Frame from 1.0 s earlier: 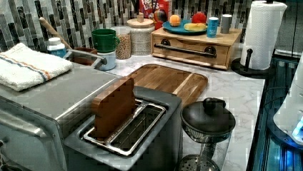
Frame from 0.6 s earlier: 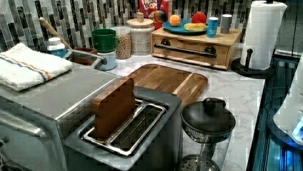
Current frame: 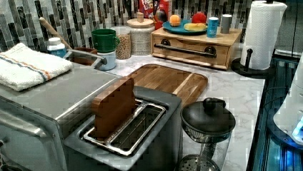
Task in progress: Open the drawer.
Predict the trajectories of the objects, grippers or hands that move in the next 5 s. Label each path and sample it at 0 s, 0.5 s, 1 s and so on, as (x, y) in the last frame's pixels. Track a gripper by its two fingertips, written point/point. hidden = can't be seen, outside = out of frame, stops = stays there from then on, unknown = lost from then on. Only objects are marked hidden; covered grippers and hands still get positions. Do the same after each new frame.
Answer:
black robot gripper: (130, 18)/(154, 16) (149, 31)/(168, 25) (159, 39)/(172, 31) (161, 36)/(174, 28) (164, 33)/(176, 26) (165, 43)/(177, 34) (168, 55)/(179, 46) (170, 60)/(181, 50) (170, 60)/(182, 51) (169, 60)/(181, 51) (166, 61)/(180, 52)

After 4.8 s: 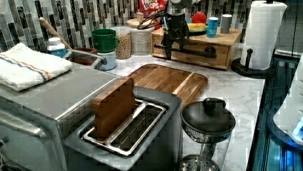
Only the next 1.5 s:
wooden drawer with black handle: (191, 49) (189, 52) (183, 57) (178, 61)
black robot gripper: (169, 60)/(181, 51) (163, 63)/(178, 54) (153, 73)/(169, 63) (147, 79)/(162, 70)

